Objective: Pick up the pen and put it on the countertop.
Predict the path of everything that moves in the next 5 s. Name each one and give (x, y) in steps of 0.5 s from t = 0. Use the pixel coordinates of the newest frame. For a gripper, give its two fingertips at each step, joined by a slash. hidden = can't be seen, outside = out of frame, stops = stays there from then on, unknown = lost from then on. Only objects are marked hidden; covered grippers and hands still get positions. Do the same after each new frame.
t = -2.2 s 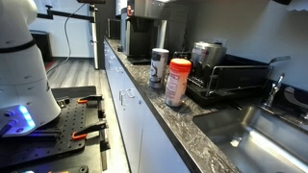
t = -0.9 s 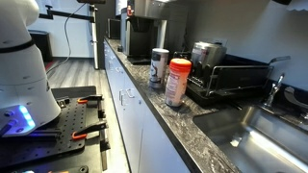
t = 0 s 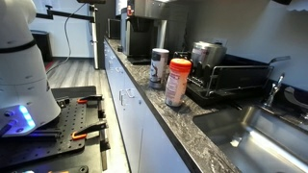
pen with red cap: hidden hidden (166, 3) (159, 11) (154, 23) (153, 25) (152, 34) (150, 46) (149, 54) (149, 58) (148, 63)
gripper: outside outside outside (164, 9)/(161, 9) (159, 21)/(156, 21) (159, 22)/(157, 22) (153, 35)/(151, 34) (152, 49)/(150, 48) (151, 54)/(149, 53) (152, 57)/(149, 57) (151, 63)/(149, 62)

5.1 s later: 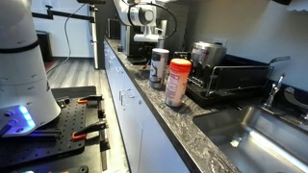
pen with red cap: (148, 63) (148, 65) (149, 67) (151, 67) (151, 67) (151, 69) stops
gripper: (150, 63)/(148, 63) (149, 64)/(147, 64) (150, 67)/(147, 67) (153, 66)/(151, 66) (153, 66)/(150, 66) (152, 69)/(150, 68) (151, 70)/(149, 69) (154, 69)/(145, 68) (155, 65)/(143, 63) (150, 61)/(138, 59) (150, 62)/(138, 60)

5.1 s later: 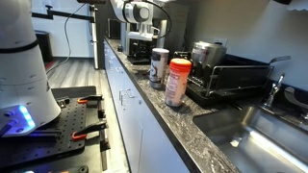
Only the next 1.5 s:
gripper: (150, 62)/(138, 60) (138, 60)/(127, 58) (123, 59)/(115, 58) (120, 62)/(115, 60)

